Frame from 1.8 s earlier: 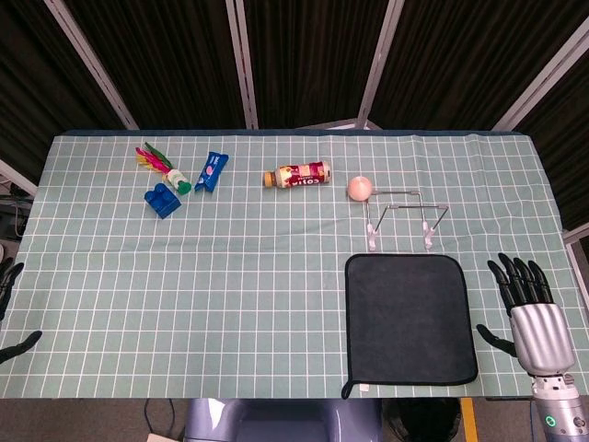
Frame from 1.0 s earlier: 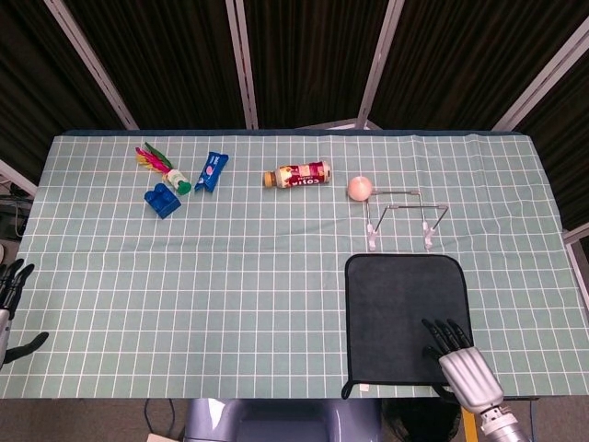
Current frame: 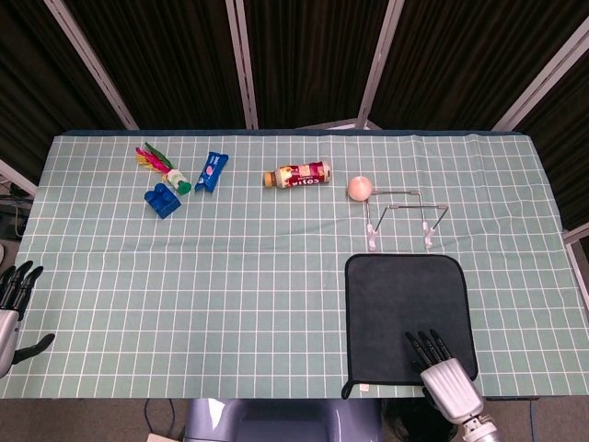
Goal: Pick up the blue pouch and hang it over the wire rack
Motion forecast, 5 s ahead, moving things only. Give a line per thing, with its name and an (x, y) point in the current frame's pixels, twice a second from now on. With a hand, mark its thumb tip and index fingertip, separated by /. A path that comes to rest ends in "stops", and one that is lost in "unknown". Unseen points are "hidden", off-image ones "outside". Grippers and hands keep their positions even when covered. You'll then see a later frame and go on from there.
blue and grey cloth pouch: (410, 320) (410, 320) (410, 320) (410, 320) (409, 318) (408, 308) (407, 297) (406, 290) (407, 286) stops
right robot hand: (414, 365)/(408, 333) (414, 361)/(406, 333) (413, 359)/(405, 333) (413, 358)/(405, 333) (412, 352)/(405, 327) (410, 315)/(408, 295) (409, 277)/(410, 260) (412, 260)/(416, 243) (417, 250)/(424, 234) (421, 247)/(429, 232) (413, 247)/(423, 231)

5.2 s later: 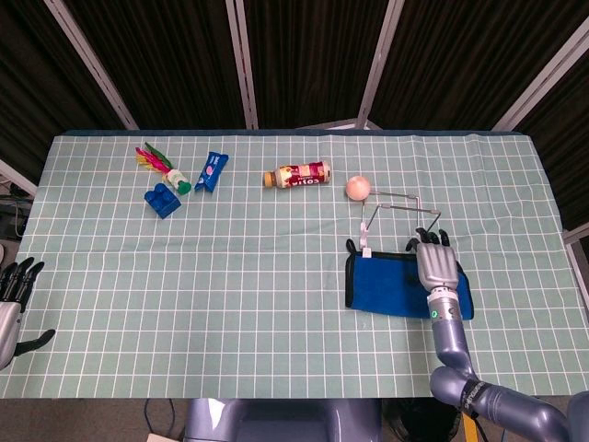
right robot hand: (409, 247)/(419, 230) (427, 298)/(431, 246) (446, 269)/(454, 240) (453, 256)/(462, 239) (454, 256)/(461, 241) (454, 255)/(461, 239) (453, 251)/(459, 236) (454, 248)/(457, 238) (453, 253)/(451, 221) (423, 265)/(426, 213) (361, 251)/(357, 230)

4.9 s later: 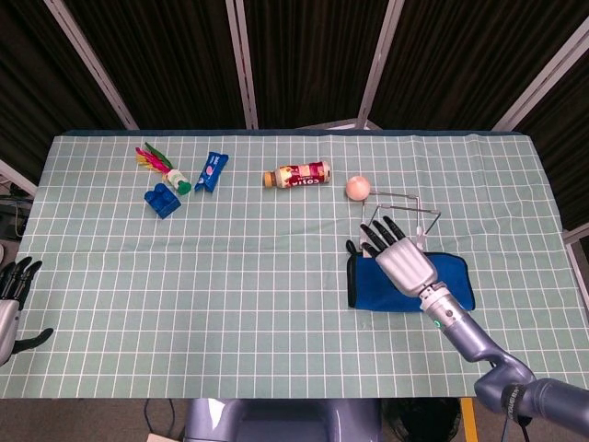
blue and grey cloth pouch: (410, 282) (410, 282) (410, 282) (410, 282) (410, 282) (410, 282) (410, 282) (409, 282) (406, 282) (397, 279) (391, 268)
right robot hand: (365, 248)/(363, 227) (342, 264)/(334, 244) (337, 269)/(328, 250) (332, 268)/(323, 248) (336, 269)/(325, 249) (339, 267)/(328, 250) (341, 266)/(329, 251) (341, 267)/(330, 252) (341, 266)/(330, 253) (350, 254)/(341, 235) (375, 241)/(372, 218)

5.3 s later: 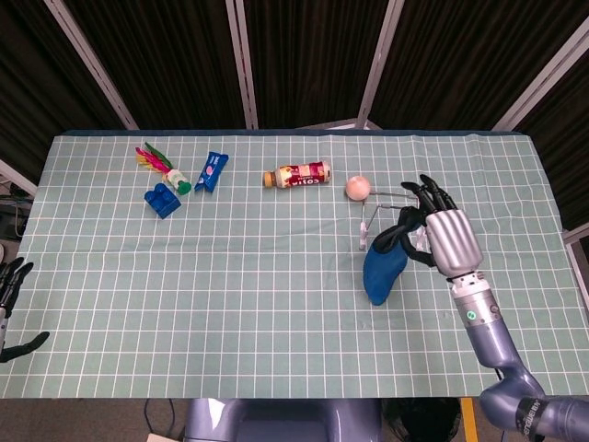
blue and grey cloth pouch: (390, 254) (407, 236) (414, 238) (409, 226) (406, 219) (403, 211) (402, 206) (401, 207) (402, 212) (403, 226) (403, 227)
left robot hand: (48, 334)/(32, 264) (40, 337)/(20, 266) (37, 336)/(17, 265) (38, 333)/(19, 262) (40, 330)/(22, 260) (42, 327)/(25, 258) (44, 326)/(29, 257) (46, 325)/(33, 257) (49, 324)/(37, 257) (51, 326)/(40, 258) (54, 330)/(43, 261)
right robot hand: (403, 235)/(405, 212) (430, 223)/(435, 201) (434, 220)/(439, 199) (429, 209)/(434, 190) (424, 194)/(429, 175) (419, 178)/(424, 159) (416, 169)/(420, 151) (414, 165)/(418, 149) (412, 166)/(419, 140) (415, 184)/(434, 121) (442, 223)/(456, 146)

